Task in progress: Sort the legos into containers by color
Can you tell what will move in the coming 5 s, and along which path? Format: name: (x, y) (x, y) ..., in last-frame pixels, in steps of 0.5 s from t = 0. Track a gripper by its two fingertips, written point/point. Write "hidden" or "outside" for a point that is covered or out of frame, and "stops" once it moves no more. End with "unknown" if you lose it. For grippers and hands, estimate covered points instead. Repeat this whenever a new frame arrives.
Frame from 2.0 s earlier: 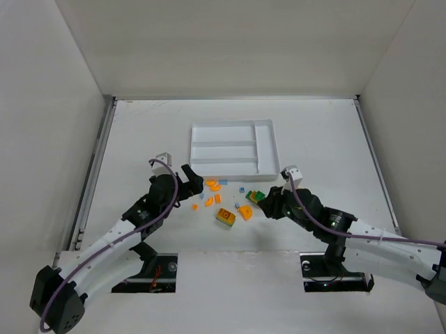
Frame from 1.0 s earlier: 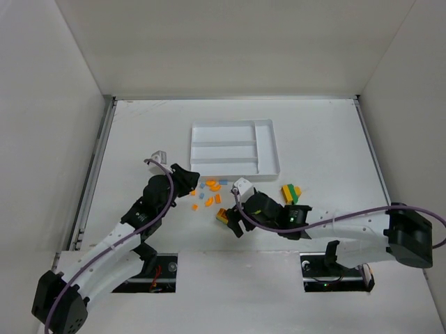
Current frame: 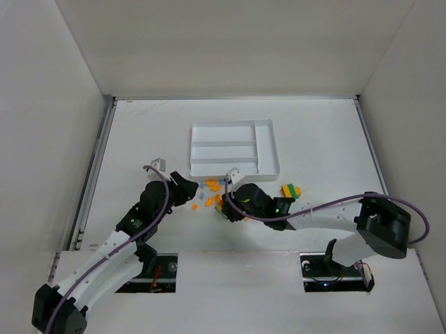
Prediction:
yellow rounded lego brick: (224, 206) (228, 183) (231, 172) (233, 166) (227, 158) (222, 157) (220, 158) (220, 159) (245, 158) (257, 164) (263, 155)
flat green lego plate: (222, 210) (224, 186) (226, 175) (228, 169) (220, 161) (215, 159) (212, 159) (213, 160) (194, 167) (205, 183) (206, 188)
robot's left gripper: (188, 187)/(197, 184) (204, 180)/(211, 179) (217, 185)/(224, 186) (214, 176)/(225, 174) (207, 165)/(210, 157) (212, 163)/(214, 156) (212, 160)/(213, 155) (211, 160)/(212, 156) (193, 168)/(195, 164) (205, 187)/(210, 186) (203, 188)/(208, 187)
robot's right gripper: (223, 209)/(229, 205) (229, 177)/(236, 177) (230, 172)/(235, 173) (234, 166)/(238, 169) (227, 158)/(229, 162) (222, 157)/(223, 162) (221, 157)/(221, 161) (223, 157)/(222, 162) (247, 158)/(248, 162) (261, 163)/(267, 166) (261, 151)/(268, 152)

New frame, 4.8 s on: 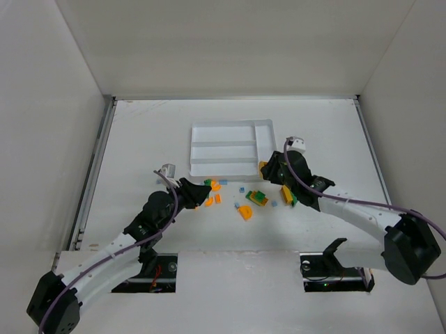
yellow rounded lego brick: (264, 169) (260, 135) (252, 128) (242, 131) stops
flat green lego plate: (207, 186) (204, 192) (205, 195) (205, 193) (210, 169) hidden hidden (213, 151) stops
robot's left gripper: (204, 187)/(210, 186) (201, 194)/(206, 193) (201, 197)/(207, 196) (201, 195)/(207, 195) (207, 174)/(214, 173) (218, 154)/(225, 153) (208, 151)/(215, 149) (206, 151)/(214, 150) (198, 150)/(209, 147) (200, 180)/(207, 179) (203, 177)/(211, 176)
robot's right gripper: (263, 168)/(270, 170) (259, 137)/(266, 138) (254, 130)/(261, 131) (240, 130)/(253, 132) (263, 152)/(264, 152) (262, 152)/(269, 154) (261, 152)/(270, 154) (260, 151)/(271, 154) (261, 154)/(265, 155) (245, 175)/(264, 172) (252, 201)/(269, 195)

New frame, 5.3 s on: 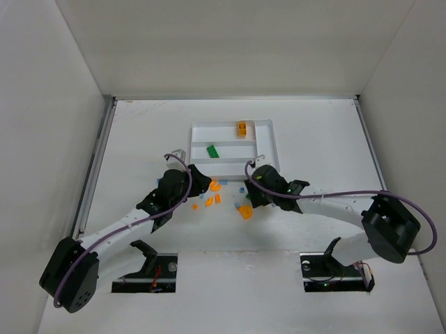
green square lego brick: hidden hidden (252, 176) (241, 168) (233, 167) (228, 169) (228, 170) (229, 172) (230, 173) (236, 172) (241, 160)
yellow curved lego piece: hidden (256, 193) (248, 177) (236, 168) (227, 167) (222, 168) (222, 169) (223, 171) (224, 172) (220, 173) (210, 172)
flat green lego plate: (254, 198) (251, 191) (244, 174) (231, 164) (222, 163) (217, 165) (217, 166) (218, 168) (219, 168) (214, 170) (204, 168)
robot's left gripper: (202, 180)/(210, 178) (201, 180)/(209, 178) (205, 171)/(214, 168) (209, 165)/(217, 161) (215, 163)/(222, 159) (215, 159)/(221, 155) (213, 156)/(218, 153) (215, 158)/(220, 154) (217, 157)/(220, 155) (207, 159)/(211, 157) (206, 155)/(209, 152)
robot's right gripper: (251, 199)/(264, 193) (253, 197)/(262, 193) (247, 176)/(255, 176) (239, 162)/(242, 167) (230, 161)/(230, 167) (226, 164)/(225, 171) (226, 166)/(225, 173) (227, 167)/(226, 174) (228, 168)/(227, 175) (237, 166)/(235, 173) (238, 160)/(238, 166)

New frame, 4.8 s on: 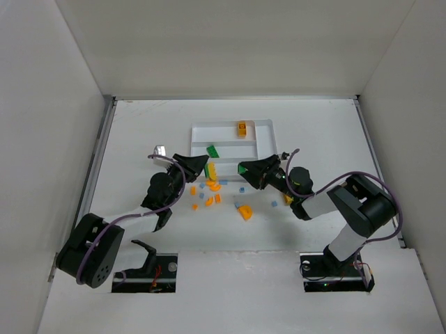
green square lego brick: (242, 169) (239, 151) hidden hidden (226, 148) stops
yellow curved lego piece: (212, 172) (208, 171) (206, 177) (205, 181) (208, 180) (209, 175) (210, 170) (211, 168) (216, 162) (220, 157) (221, 139)
flat green lego plate: (206, 168) (203, 168) (200, 175) (200, 179) (202, 178) (203, 173) (204, 167) (204, 167) (201, 168) (199, 170) (198, 173)
robot's left gripper: (204, 158)/(207, 155) (201, 156)/(204, 153) (197, 164)/(200, 162) (197, 168)/(200, 165) (200, 167)/(203, 164) (204, 159)/(205, 155) (204, 155)/(205, 152) (205, 156)/(205, 153) (203, 158)/(204, 155) (191, 162)/(193, 160) (190, 163)/(192, 161)
robot's right gripper: (240, 164)/(239, 171) (237, 148)/(240, 154) (227, 147)/(236, 148) (225, 150)/(236, 151) (234, 155)/(248, 157) (217, 168)/(223, 171) (211, 171)/(213, 174) (209, 170)/(210, 172) (209, 170)/(211, 172) (221, 157)/(224, 159) (216, 140)/(219, 143)

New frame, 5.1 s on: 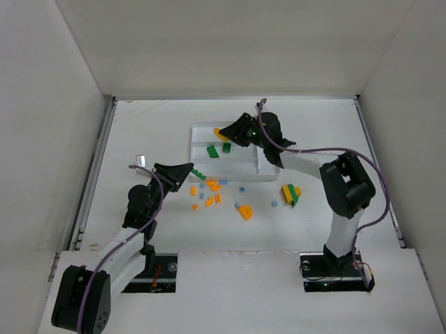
yellow curved lego piece: (221, 134) (231, 128) (234, 134) stops
flat green lego plate: (198, 174) (198, 176) (201, 172) (199, 157) (199, 151) stops
yellow and green lego stack: (289, 194) (289, 194) (289, 194) (289, 194) (289, 194) (289, 194) (289, 194) (289, 194) (289, 194) (282, 192) (279, 189)
robot's left gripper: (190, 166)/(192, 163) (189, 169)/(192, 166) (193, 166)/(196, 162) (190, 152)/(194, 147) (191, 148)/(195, 143) (192, 150)/(200, 142) (199, 151)/(208, 146) (214, 171)/(224, 169) (214, 172)/(223, 171) (210, 168)/(219, 167) (212, 171)/(221, 170)
robot's right gripper: (220, 132)/(224, 135) (228, 123)/(234, 126) (229, 126)/(241, 130) (236, 149)/(239, 149) (246, 164)/(250, 164) (247, 161)/(254, 161) (269, 161)/(283, 165) (290, 183)/(306, 191) (295, 185)/(306, 194) (284, 183)/(292, 191) (279, 181)/(288, 189)

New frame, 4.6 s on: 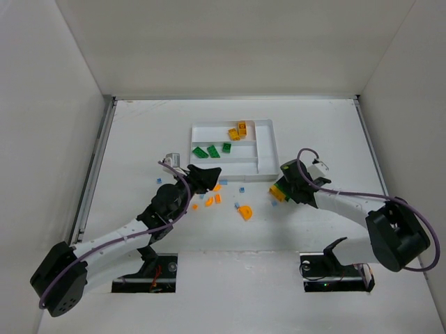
yellow and green lego stack: (279, 192) (279, 188) (275, 183) (261, 179) (254, 179) (251, 177) (249, 176) (244, 180) (243, 183) (242, 184) (237, 183)
small yellow lego brick: hidden hidden hidden hidden hidden hidden (256, 171) (252, 175) stops
robot's left gripper: (210, 169)/(219, 168) (213, 172)/(222, 171) (220, 178)/(231, 178) (238, 186)/(251, 189) (240, 179)/(253, 181) (241, 176)/(252, 178) (244, 175)/(251, 176) (239, 179)/(245, 181) (237, 181)/(243, 182) (236, 182)/(243, 183) (233, 183)/(239, 185)
robot's right gripper: (282, 182)/(292, 192) (280, 182)/(286, 188) (282, 170)/(288, 176) (261, 166)/(266, 171) (252, 167)/(257, 171) (252, 164)/(257, 169) (251, 162)/(255, 167) (248, 163)/(253, 168) (243, 164)/(250, 172) (243, 170)/(248, 175) (244, 170)/(247, 175)

